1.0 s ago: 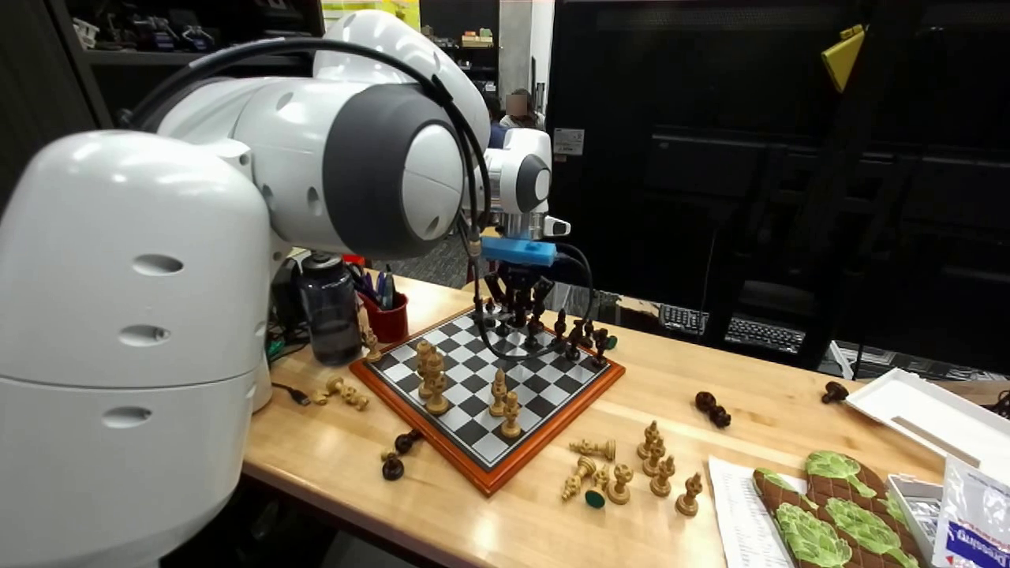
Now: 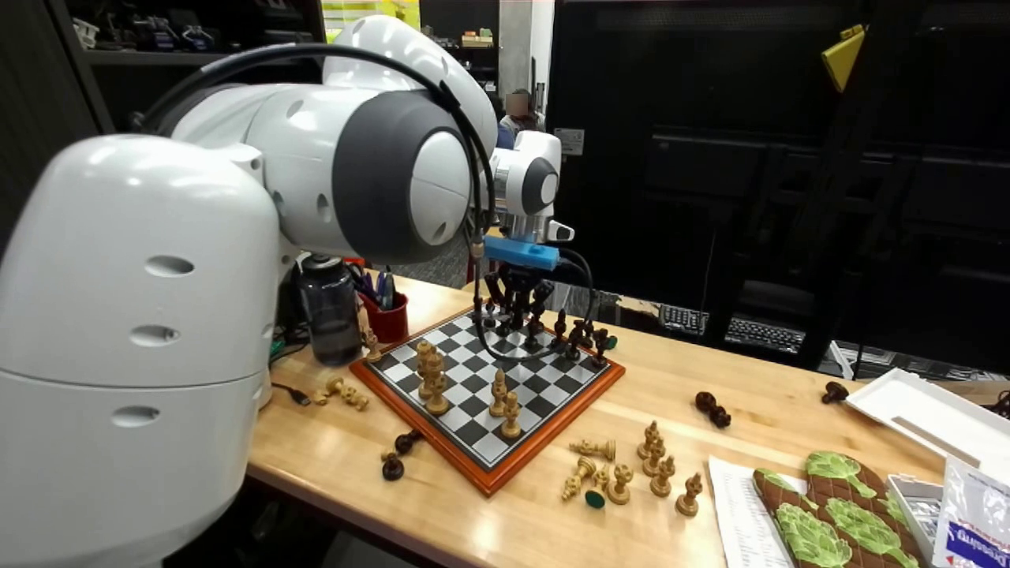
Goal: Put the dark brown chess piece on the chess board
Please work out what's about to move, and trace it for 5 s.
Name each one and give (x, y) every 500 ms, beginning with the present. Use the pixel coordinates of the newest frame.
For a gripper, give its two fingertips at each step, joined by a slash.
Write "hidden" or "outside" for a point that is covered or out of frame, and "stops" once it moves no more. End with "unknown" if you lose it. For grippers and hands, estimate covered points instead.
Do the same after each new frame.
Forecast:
gripper: (518, 328)/(507, 326) (514, 330)/(504, 327) (512, 332)/(502, 329) (512, 334)/(501, 331) (513, 336)/(502, 333) (513, 338)/(503, 336) (512, 342)/(502, 339) (520, 342)/(496, 335) (530, 336)/(489, 326) (530, 334)/(490, 322) (528, 323)/(487, 311)

